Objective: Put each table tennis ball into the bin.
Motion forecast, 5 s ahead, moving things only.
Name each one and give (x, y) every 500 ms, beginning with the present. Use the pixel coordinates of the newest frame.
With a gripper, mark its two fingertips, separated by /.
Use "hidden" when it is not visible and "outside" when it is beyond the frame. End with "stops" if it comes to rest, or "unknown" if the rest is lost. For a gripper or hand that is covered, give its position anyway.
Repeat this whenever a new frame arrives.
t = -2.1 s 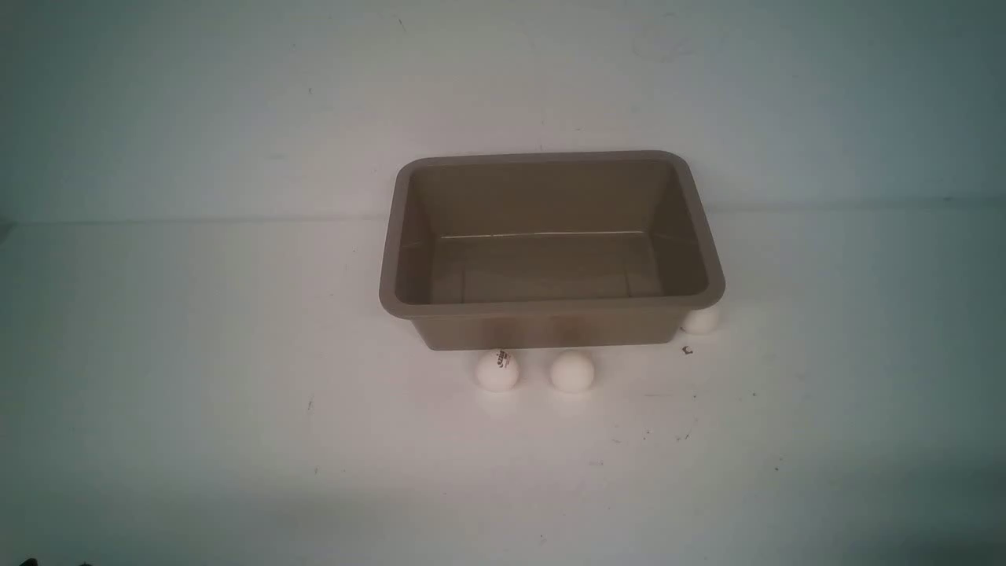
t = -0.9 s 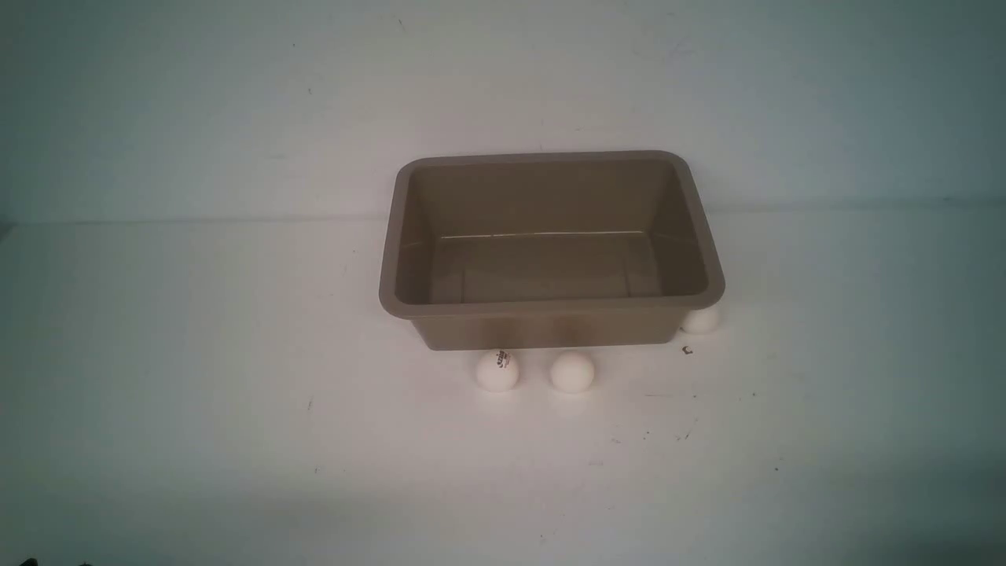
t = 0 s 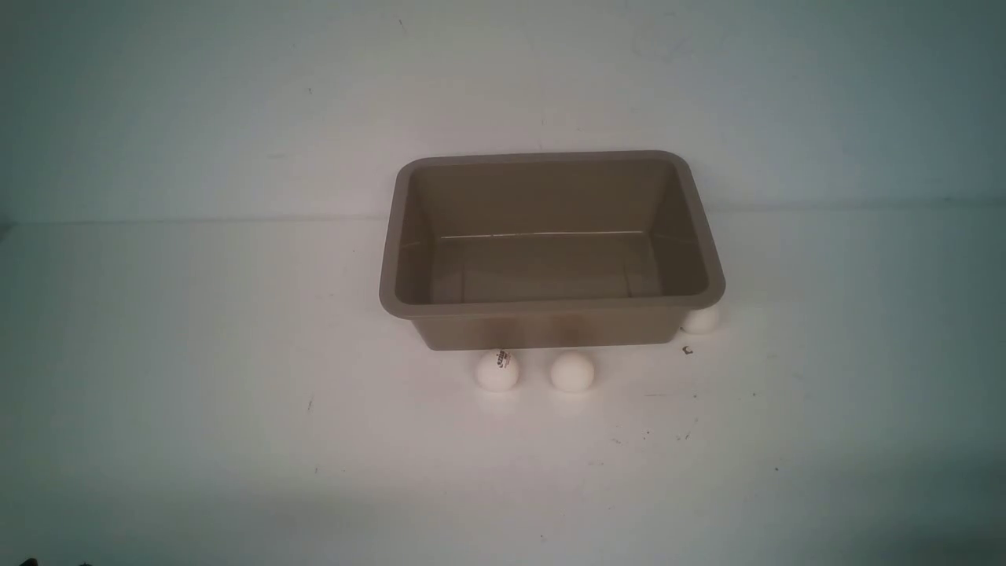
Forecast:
plain white ball: (572, 373) (572, 373) (572, 373) (572, 373) (572, 373) (572, 373) (572, 373) (572, 373) (568, 372) (557, 371) (545, 368)
robot's left gripper: outside outside outside outside outside (91, 564)/(123, 562) (103, 552)/(129, 544) (105, 551)/(130, 543) (119, 544)/(144, 540) (120, 520)/(149, 525) (128, 454)/(165, 472)

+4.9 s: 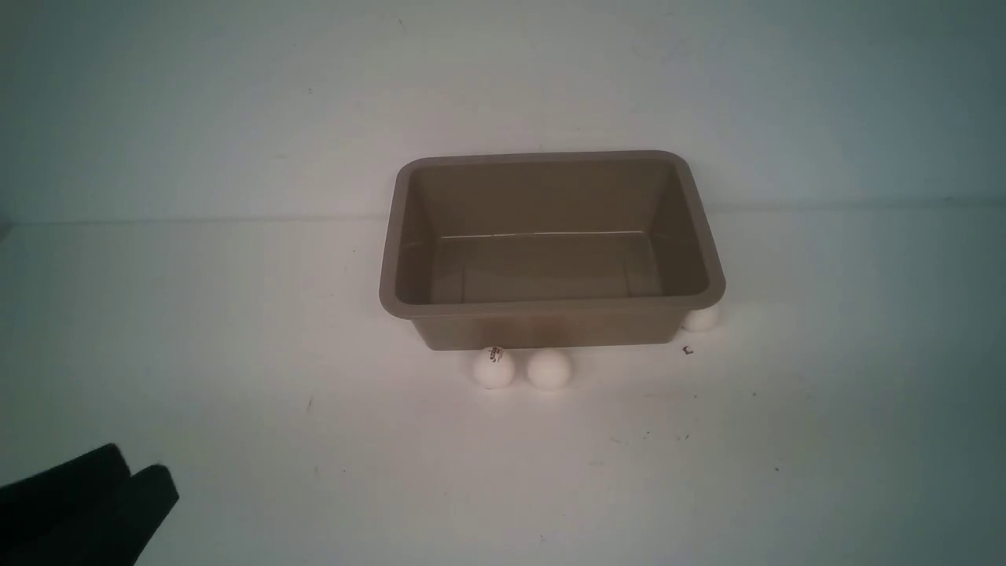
robot's left gripper: (116, 466)/(152, 482) (155, 385)/(190, 404) (175, 326)/(208, 344) (176, 317)/(208, 335) (172, 310)/(205, 329) (172, 309)/(205, 329) (174, 314)/(207, 333) (177, 319)/(209, 339) (180, 327)/(212, 347) stops
robot's right gripper: outside outside (923, 353)/(923, 353) (873, 305)/(896, 293) (846, 309)/(896, 291) (800, 260)/(847, 256) (764, 264)/(805, 257) (818, 279)/(856, 272) (800, 276)/(822, 250) (765, 285)/(786, 261) (737, 300)/(757, 275)

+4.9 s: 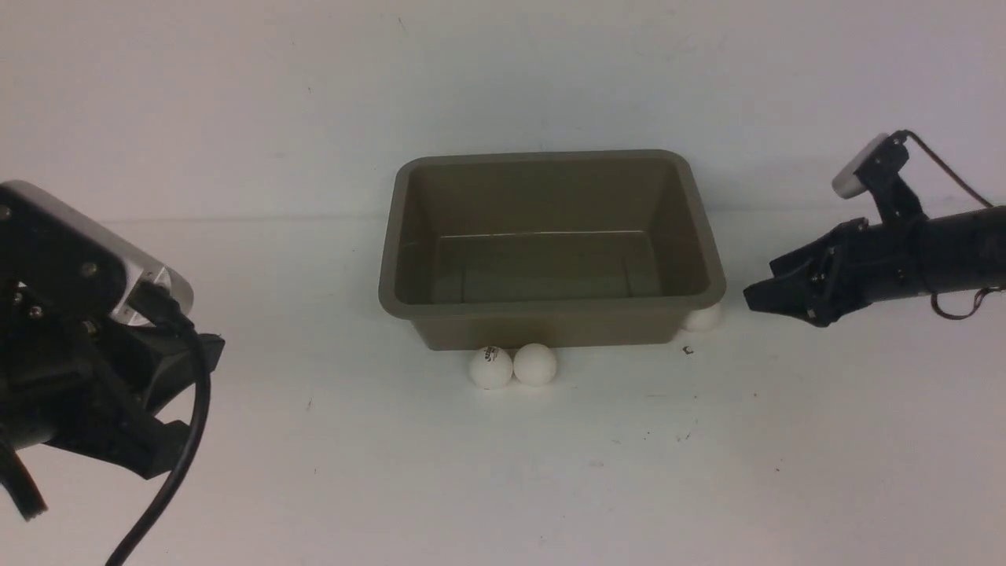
white ball with logo: hidden hidden hidden hidden hidden hidden hidden hidden (726, 252) (737, 256) (748, 262)
robot's left gripper: (181, 327)/(212, 347) (181, 327)/(212, 347) (181, 327)/(212, 348) (181, 327)/(212, 348) (181, 327)/(212, 348) (181, 328)/(212, 347) (181, 328)/(212, 348) (184, 340)/(215, 360) (187, 350)/(217, 370) (188, 353)/(218, 373) (195, 373)/(224, 394)
robot's right gripper: (749, 295)/(770, 272) (702, 312)/(726, 281) (697, 328)/(721, 297) (692, 310)/(718, 280) (694, 304)/(715, 279) (715, 288)/(716, 287) (725, 274)/(725, 274) (720, 258)/(726, 256) (724, 283)/(744, 273) (731, 292)/(753, 279) (750, 257)/(778, 248)

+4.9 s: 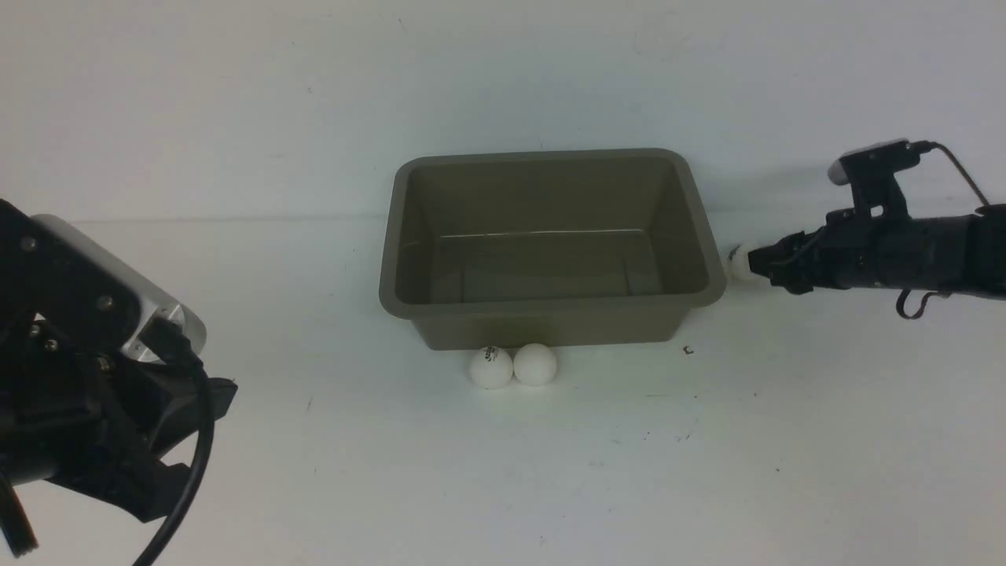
white ball with logo: (747, 263) (754, 261) (754, 258) (753, 256) (751, 255) (758, 219) (724, 202) (662, 216) (643, 250) (632, 250) (627, 226)
robot's right gripper: (750, 261)/(777, 252) (752, 224)/(781, 217) (749, 230)/(777, 223) (736, 236)/(762, 230) (730, 243)/(754, 240) (733, 233)/(758, 226) (719, 157)/(739, 148) (641, 199)/(657, 186) (623, 158)/(651, 147) (759, 160)/(791, 150) (780, 264)/(800, 232)

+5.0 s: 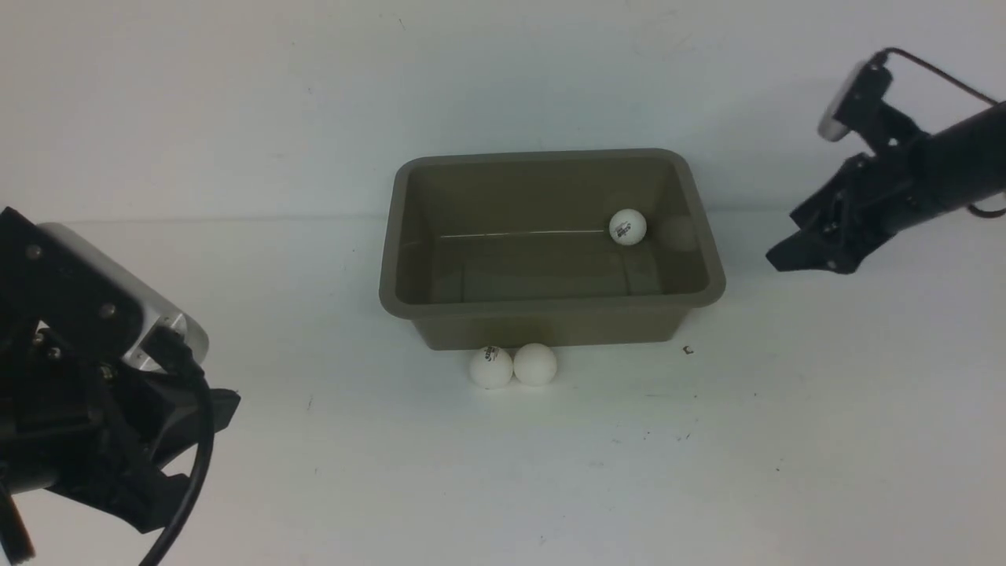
plain white ball: hidden hidden hidden hidden hidden hidden hidden hidden (707, 180) (663, 216) (640, 261)
robot's right gripper: (780, 264)/(800, 232) (736, 240)/(758, 209) (728, 292)/(745, 260) (714, 282)/(730, 251) (698, 288)/(715, 256) (695, 295)/(714, 264) (700, 284)/(713, 263) (732, 245)/(749, 227) (711, 181)/(721, 162) (660, 224)/(673, 208) (648, 201)/(669, 186)

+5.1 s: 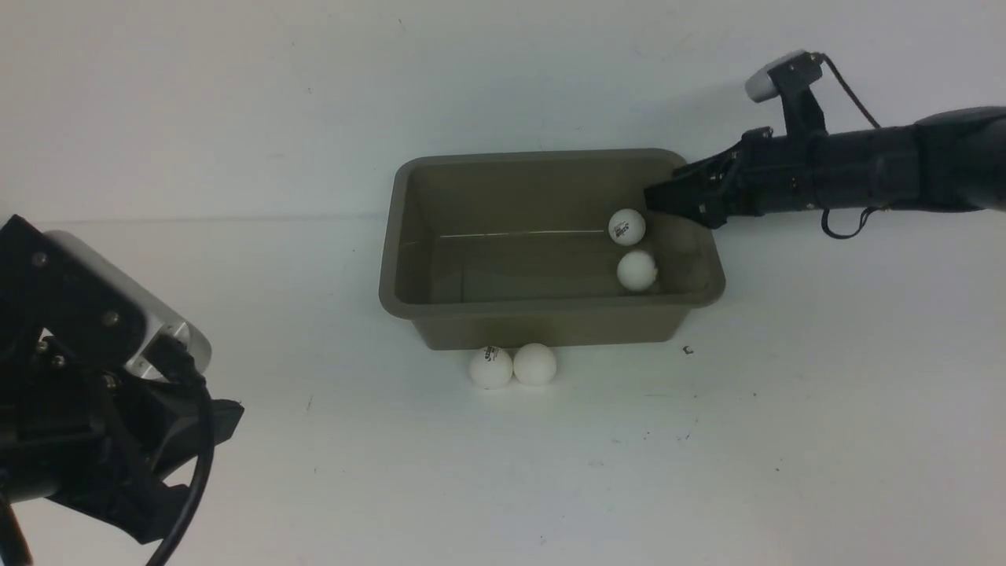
robot's left gripper: (201, 393)/(229, 415) (201, 393)/(229, 415) (201, 393)/(229, 415) (202, 389)/(230, 411) (212, 383)/(240, 404) (225, 361)/(253, 381) (275, 280)/(302, 297) (362, 300)/(403, 321) (491, 327)/(529, 370) (450, 356)/(495, 379) (465, 434)/(501, 464)
robot's right gripper: (647, 197)/(670, 182) (686, 127)/(713, 108) (829, 120)/(862, 92) (894, 75)/(932, 38) outside outside outside outside outside outside outside

